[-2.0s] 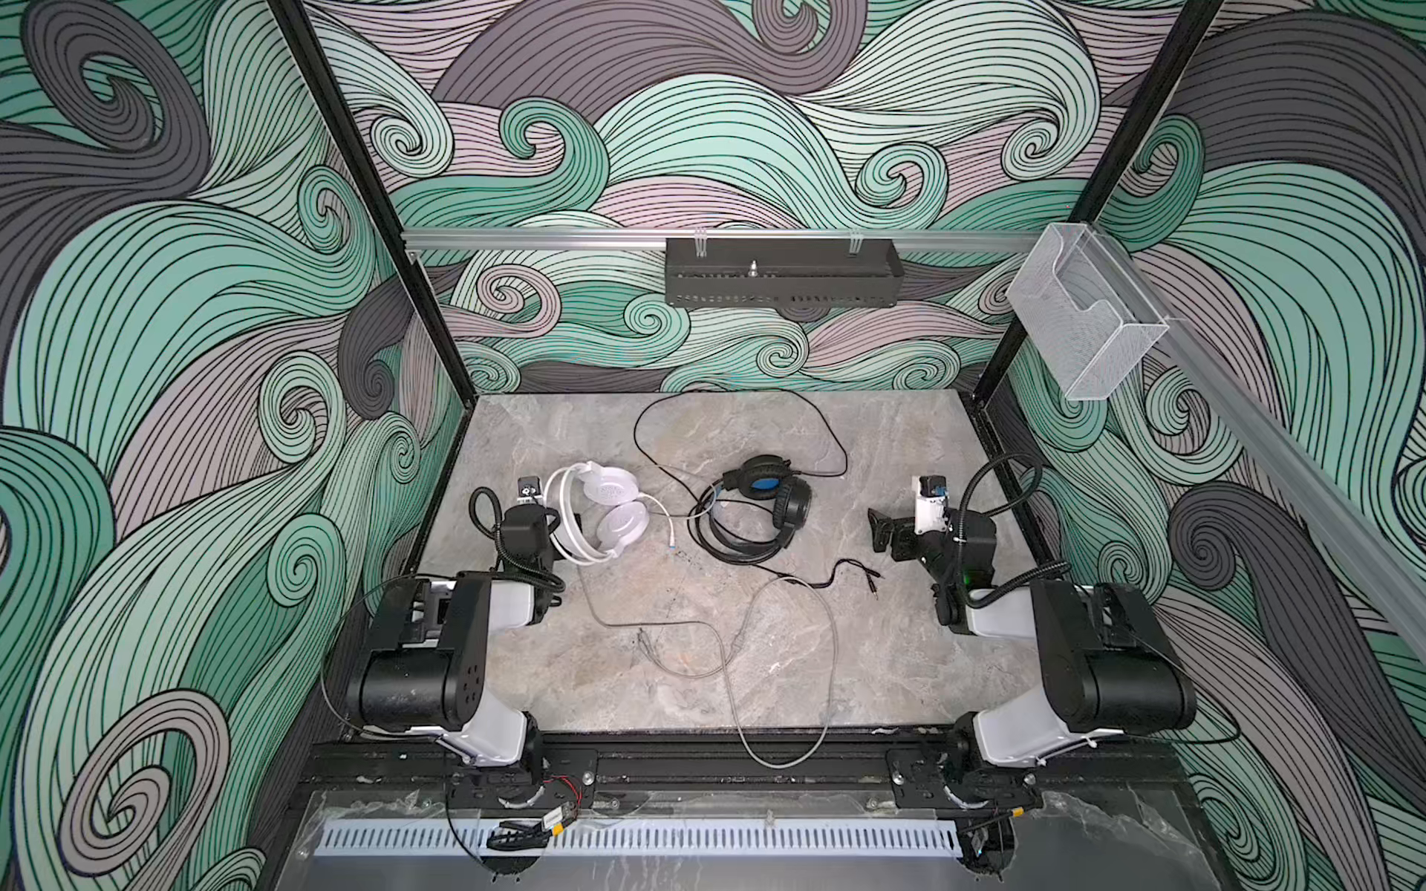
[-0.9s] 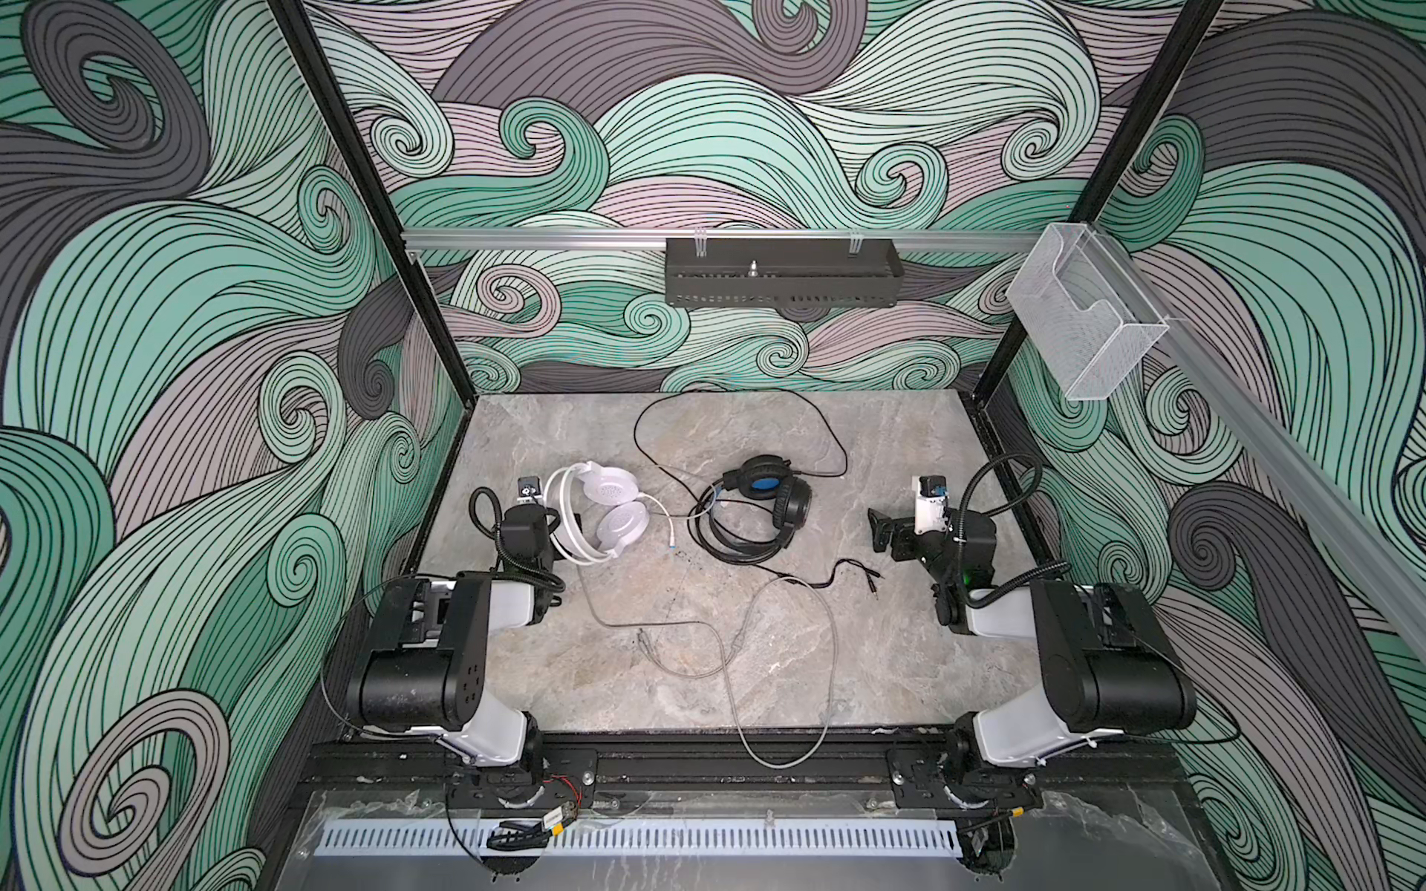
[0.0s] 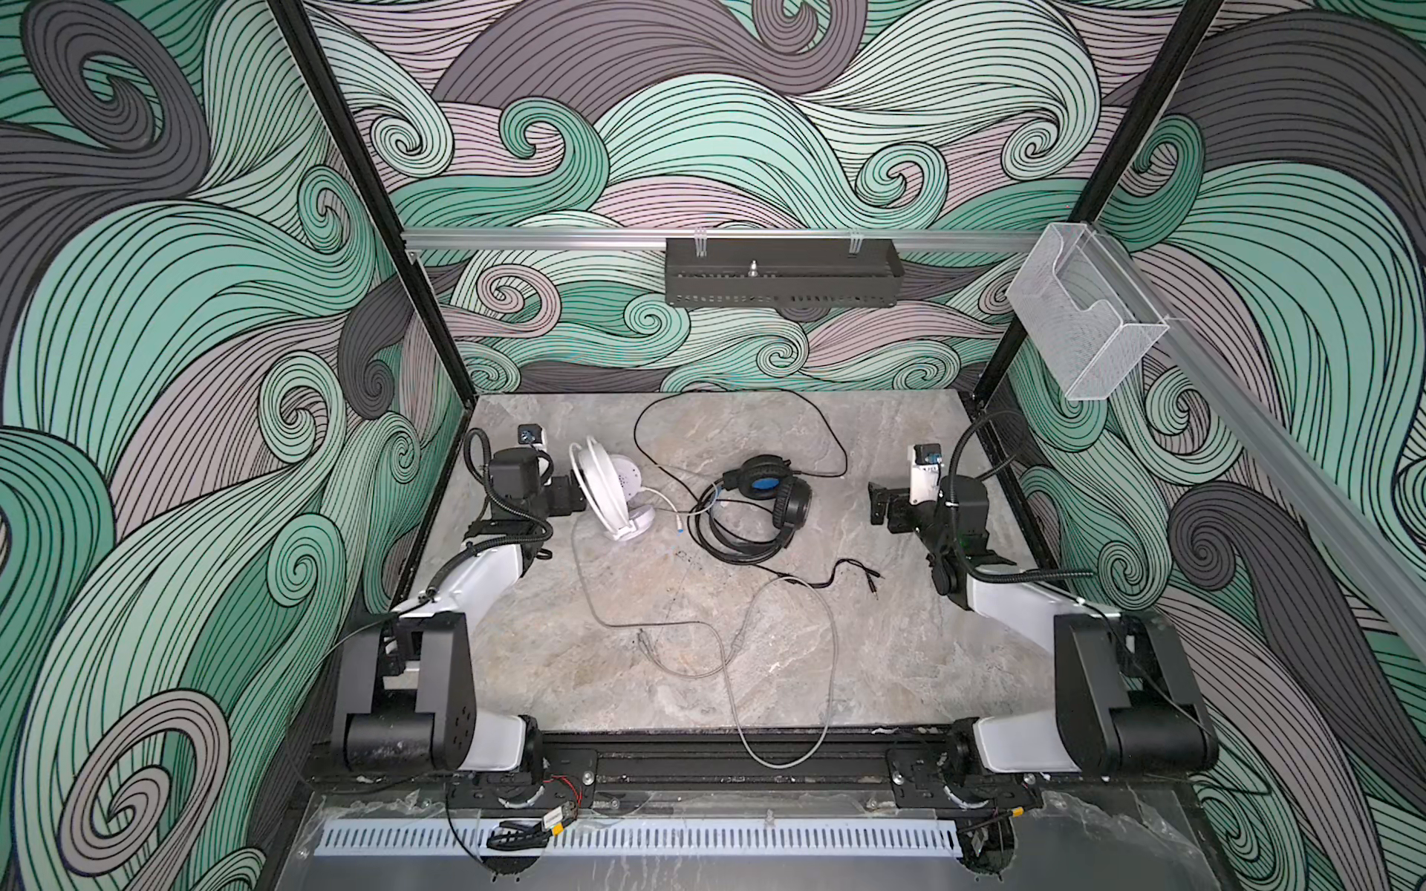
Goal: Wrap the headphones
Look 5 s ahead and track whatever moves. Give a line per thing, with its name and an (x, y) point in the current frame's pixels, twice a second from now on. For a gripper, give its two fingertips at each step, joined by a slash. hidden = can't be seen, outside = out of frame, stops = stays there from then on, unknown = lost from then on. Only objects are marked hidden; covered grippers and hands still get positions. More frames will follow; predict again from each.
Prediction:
white wired headphones: (613, 490) (633, 512) (646, 566) (641, 589) (639, 593) (640, 583) (630, 526) (621, 506) (621, 502) (623, 498) (643, 493)
robot's left gripper: (527, 480)/(579, 477) (537, 509)/(589, 495) (538, 601)/(590, 573) (540, 602)/(588, 566) (578, 674)/(626, 635) (607, 629)/(621, 618) (590, 568)/(591, 568) (561, 531)/(601, 519) (599, 569)/(631, 536) (620, 568)/(640, 536) (625, 553)/(625, 553)
robot's right gripper: (871, 486)/(922, 481) (847, 433)/(903, 431) (800, 457)/(854, 449) (793, 513)/(847, 492) (800, 531)/(852, 504) (805, 513)/(858, 483) (829, 487)/(886, 450) (831, 492)/(887, 453) stops

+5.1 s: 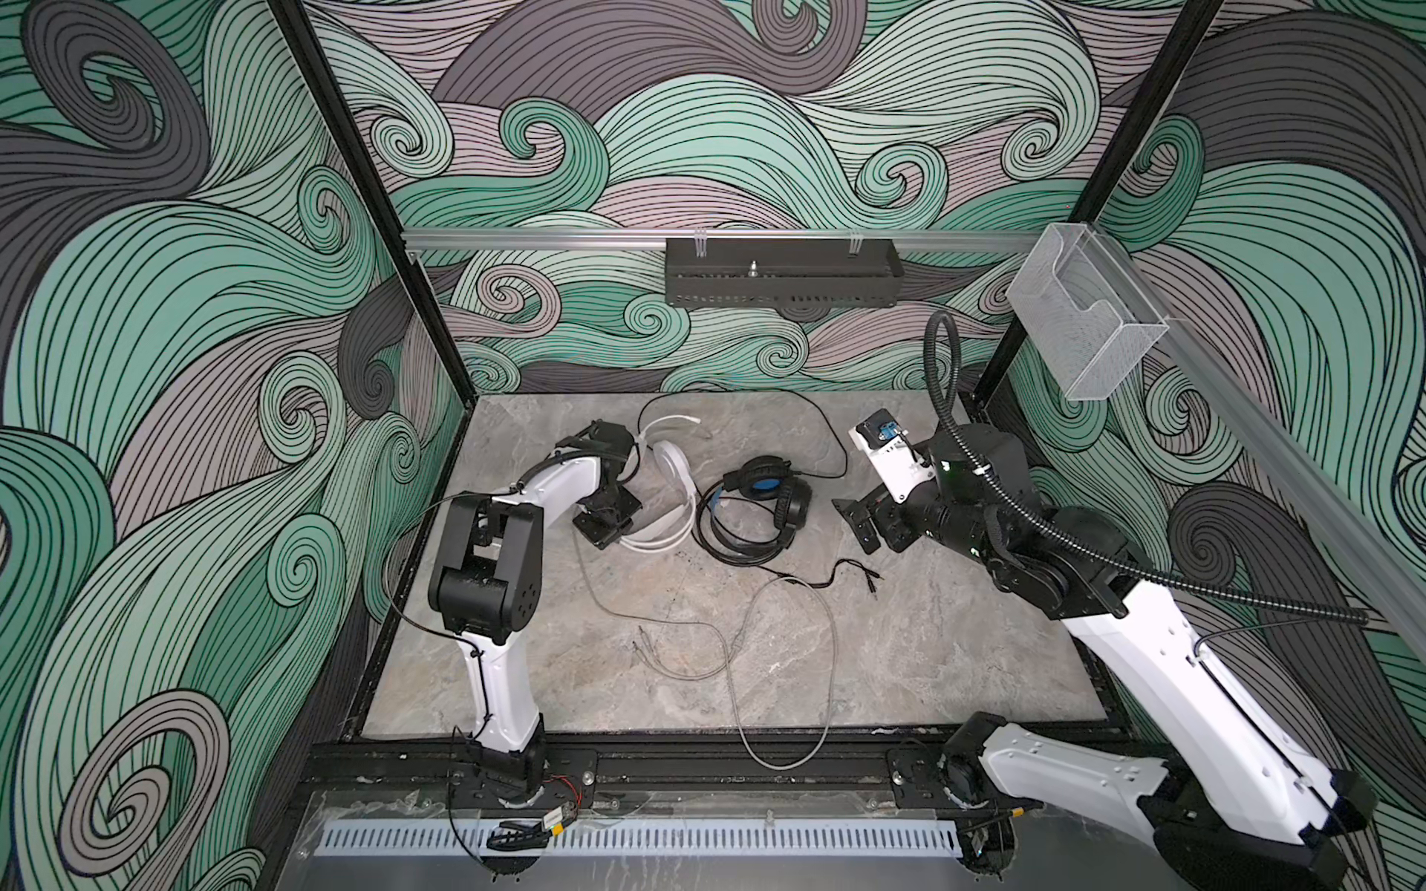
white wired headphones: (648, 492) (664, 506) (655, 552) (645, 555) (644, 555) (644, 555) (645, 554) (645, 543) (649, 511) (662, 469) (673, 442)
robot's left gripper: (619, 540)/(619, 539) (607, 523)/(607, 523) (590, 552)/(594, 553) (567, 504)/(607, 511) (558, 595)/(599, 583) (569, 593)/(606, 578) (579, 595)/(595, 587) (572, 584)/(575, 584) (581, 505)/(583, 505) (590, 451)/(592, 452) (600, 421)/(602, 422)
robot's right gripper: (836, 502)/(892, 458) (834, 508)/(888, 464) (822, 515)/(873, 469) (826, 514)/(879, 468) (830, 520)/(882, 474) (832, 520)/(884, 473) (825, 524)/(875, 478) (822, 524)/(872, 478) (816, 543)/(861, 492) (782, 487)/(830, 439) (766, 517)/(805, 468)

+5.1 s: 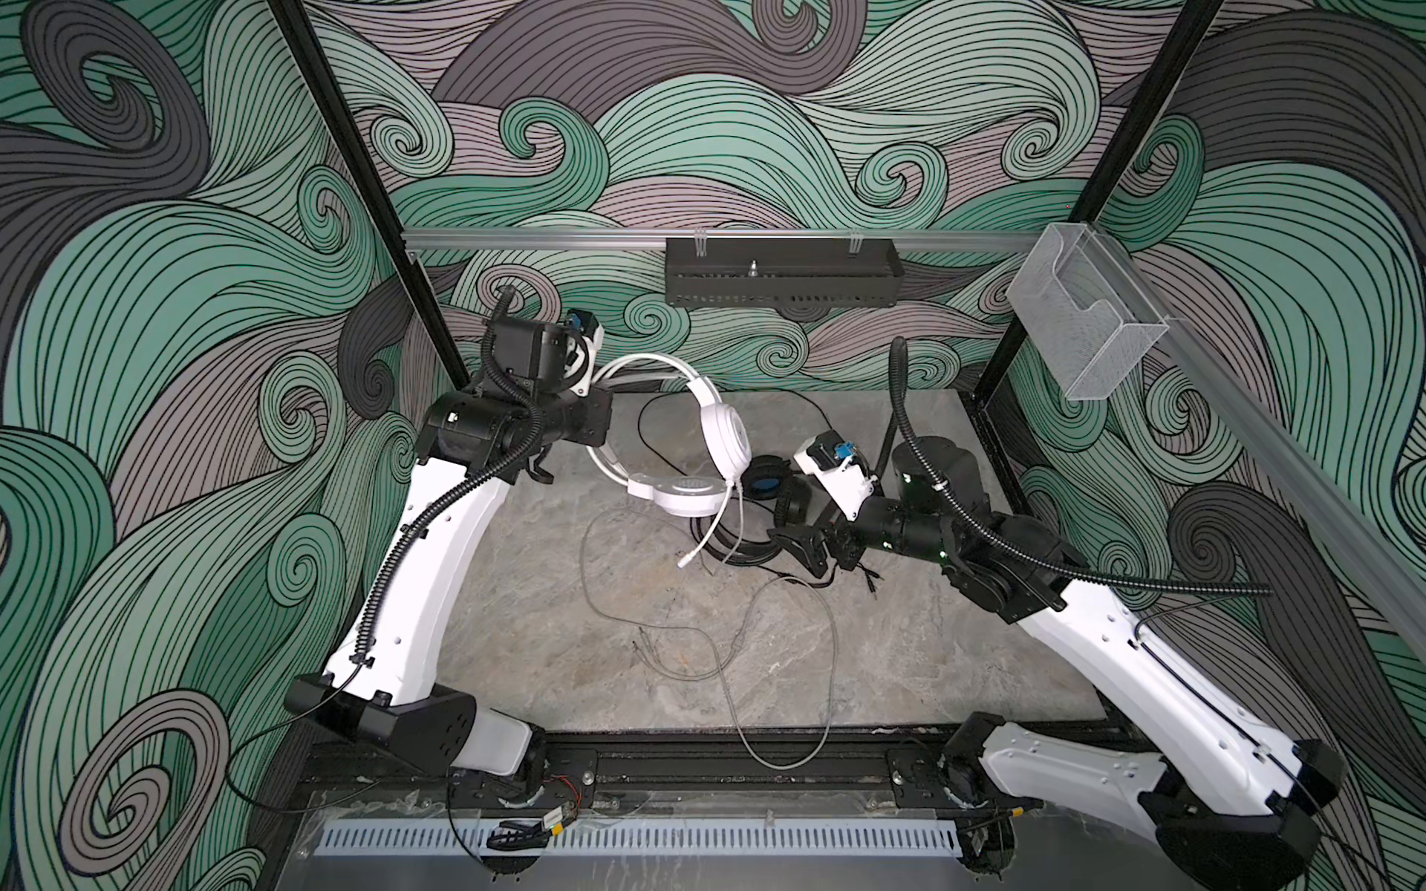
white wired headphones: (675, 437) (671, 430) (680, 425) (688, 405) (697, 389) (697, 379) (687, 374) (672, 374) (652, 389) (624, 425) (619, 413)
robot's left gripper: (597, 405)/(599, 405) (592, 413)/(594, 413) (598, 414)/(599, 414) (605, 400)/(606, 399) (614, 391)/(615, 391) (617, 390)/(618, 389) (619, 383)/(621, 383) (615, 383)/(617, 382) (570, 408)/(571, 407) (545, 440)/(546, 439) (542, 439)/(543, 439)
robot's right gripper: (770, 532)/(807, 482) (750, 554)/(779, 508) (727, 531)/(748, 498) (727, 503)/(743, 480) (732, 496)/(751, 465) (740, 502)/(753, 480) (731, 511)/(744, 491) (730, 521)/(736, 513) (797, 463)/(798, 462) (838, 433)/(839, 432) (791, 508)/(791, 507)

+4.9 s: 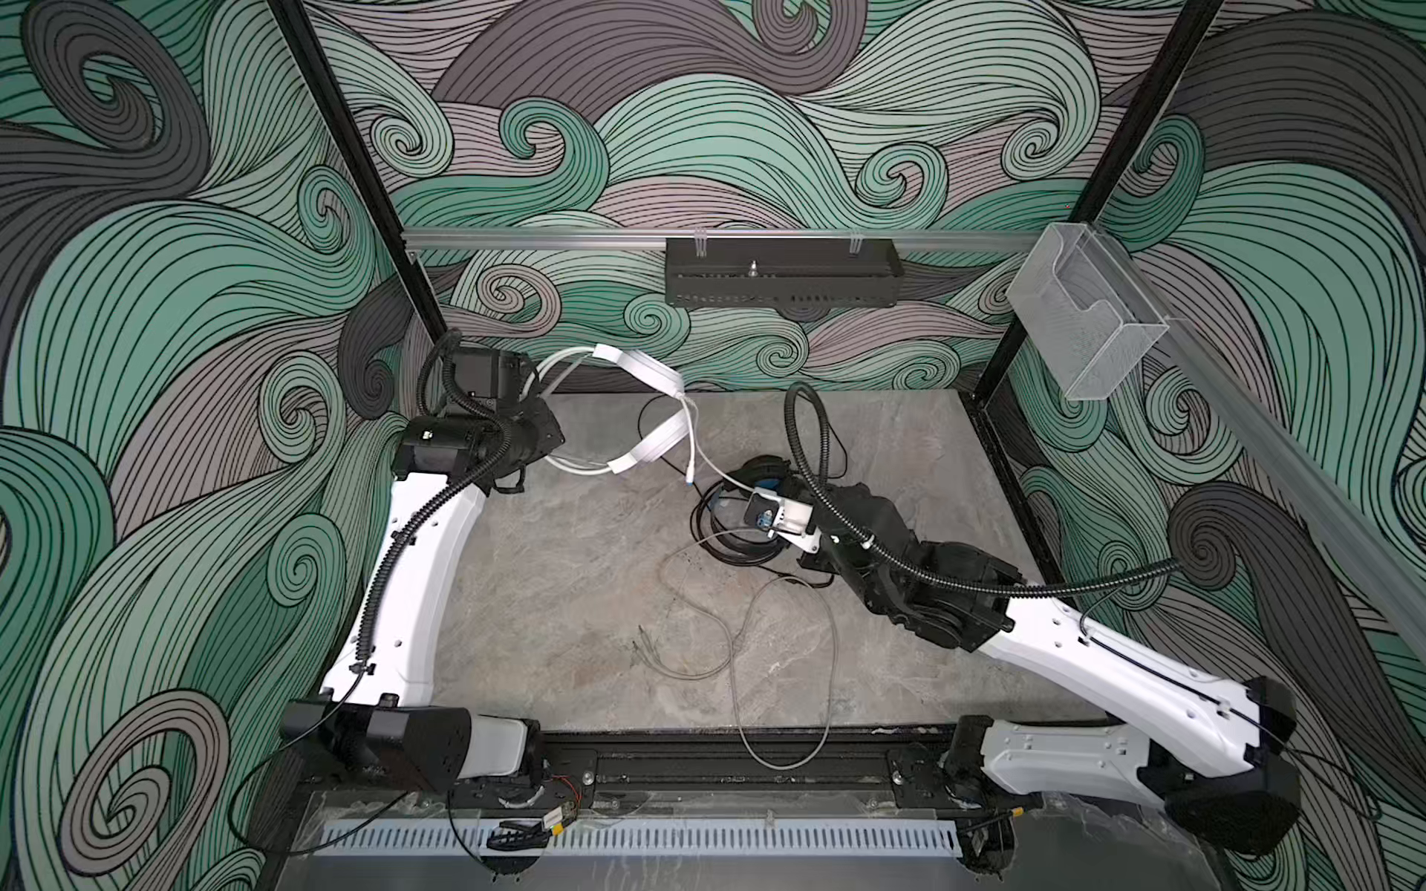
white wired headphones: (619, 412) (620, 415) (624, 419) (632, 429) (656, 470) (683, 521) (708, 565) (719, 568) (728, 526) (722, 453) (720, 431)
robot's left gripper: (541, 436)/(542, 435) (549, 450)/(550, 449) (550, 462)/(551, 462) (557, 465)/(558, 464) (574, 464)/(575, 464) (625, 475)/(627, 476) (651, 498)/(652, 499) (663, 503)/(664, 503) (666, 468)/(667, 468) (640, 421)/(642, 421) (643, 415)/(645, 415)
robot's right gripper: (805, 495)/(805, 494) (774, 537)/(775, 535) (752, 555)/(752, 553) (705, 558)/(705, 557) (715, 513)/(715, 511) (743, 474)/(743, 472) (751, 461)/(754, 454) (754, 468)/(768, 440) (768, 465)/(796, 430) (734, 462)/(760, 430) (698, 451)/(718, 427)

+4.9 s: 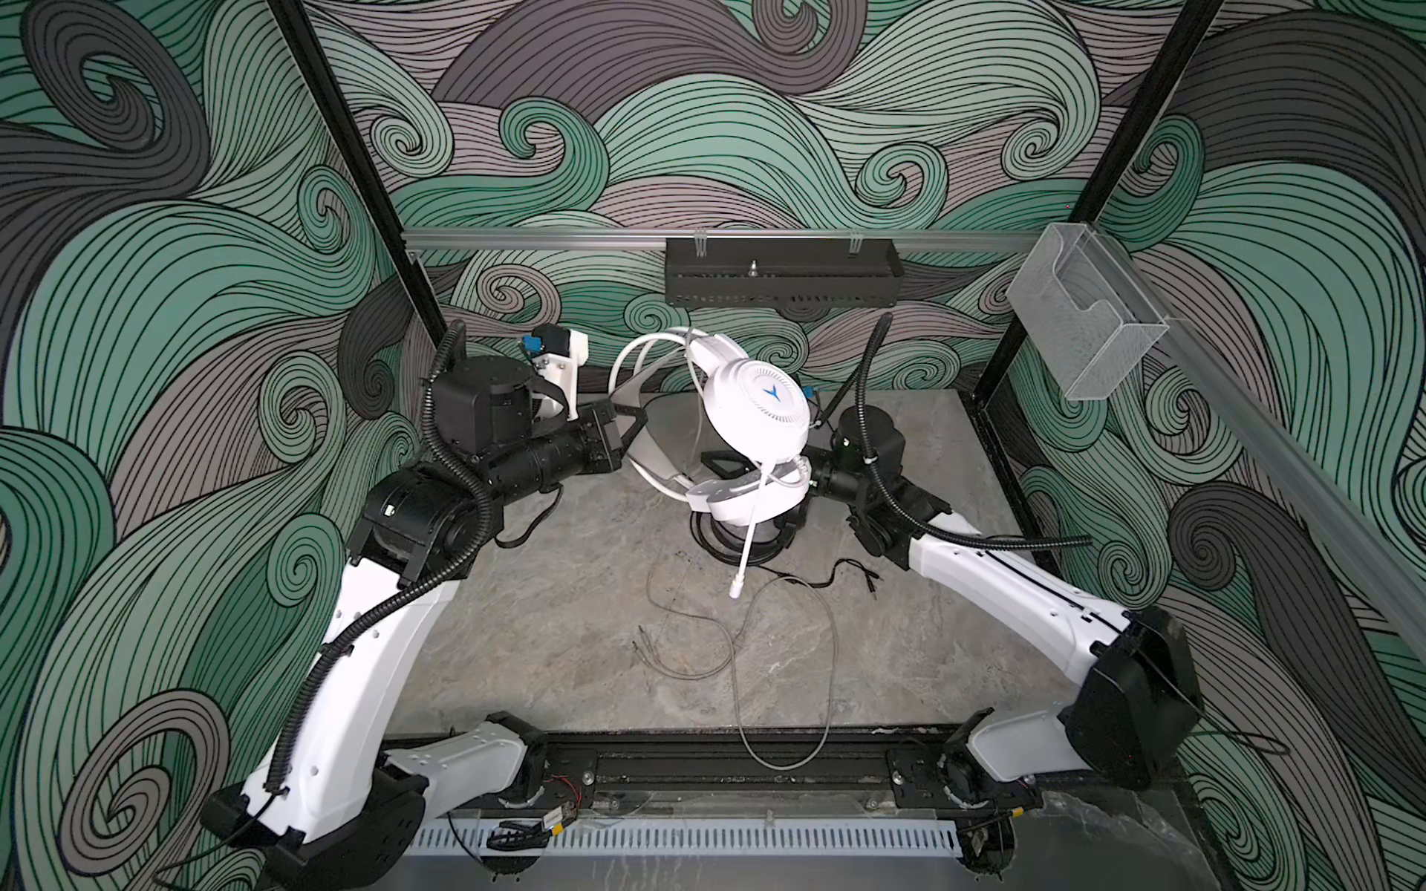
white wired headphones: (720, 432) (722, 423) (722, 405) (722, 394) (722, 385) (724, 379) (700, 332) (687, 335) (682, 361) (697, 381) (716, 401)
robot's left gripper: (643, 416)/(644, 416) (642, 411)/(643, 411) (643, 402)/(644, 402) (644, 393)/(645, 393) (646, 390)/(647, 390) (650, 387)/(651, 386) (620, 356)/(621, 356) (600, 358)/(602, 357) (597, 384)/(599, 383) (605, 388)/(606, 387) (627, 401)/(629, 401)
robot's right gripper: (704, 455)/(724, 429) (675, 436)/(691, 421) (661, 458)/(674, 445) (654, 483)/(666, 471) (652, 487)/(662, 480) (655, 480)/(656, 479) (691, 497)/(691, 496) (711, 565)/(711, 564) (719, 584)/(719, 583) (727, 559)/(728, 557) (697, 532)/(697, 531)

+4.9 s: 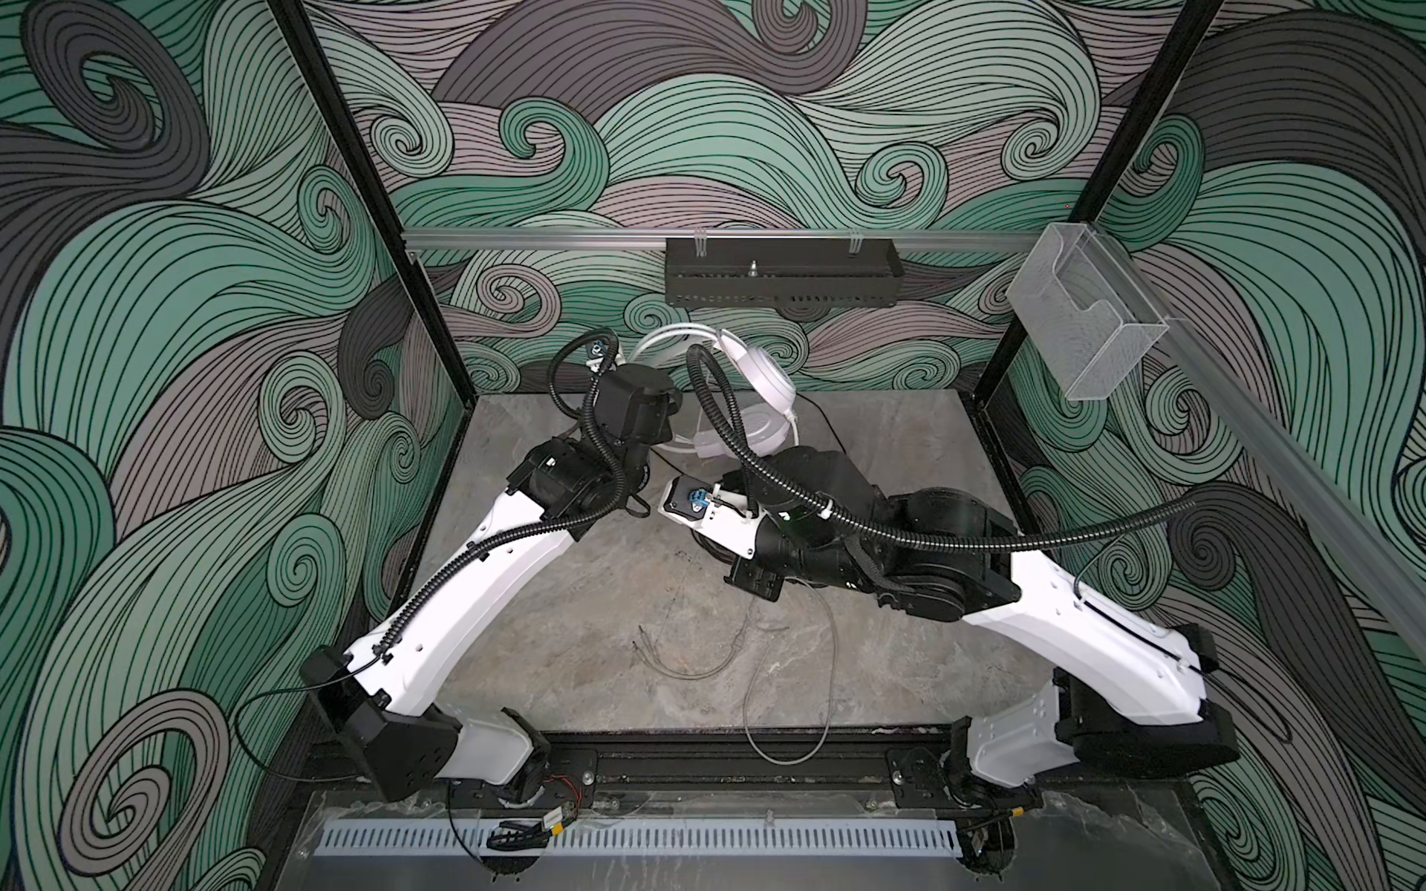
white wired headphones: (717, 394) (711, 425) (711, 449) (714, 476) (728, 493) (739, 511) (744, 506) (762, 474) (779, 420) (786, 381) (772, 335)
robot's left gripper: (624, 393)/(626, 393) (623, 420)/(624, 420) (622, 423)/(624, 423) (637, 430)/(638, 431) (653, 440)/(655, 441) (666, 453)/(667, 454) (663, 439)/(665, 439) (673, 405)/(674, 405) (689, 358)/(691, 358) (690, 345)/(691, 345) (679, 324)/(681, 324)
robot's right gripper: (702, 530)/(702, 528) (701, 544)/(701, 542) (738, 508)/(738, 506) (770, 464)/(771, 463) (782, 424)/(783, 423) (798, 430)/(804, 422) (777, 434)/(788, 424) (775, 425)/(785, 417) (765, 436)/(776, 429) (744, 453)/(753, 447) (740, 468)/(746, 464)

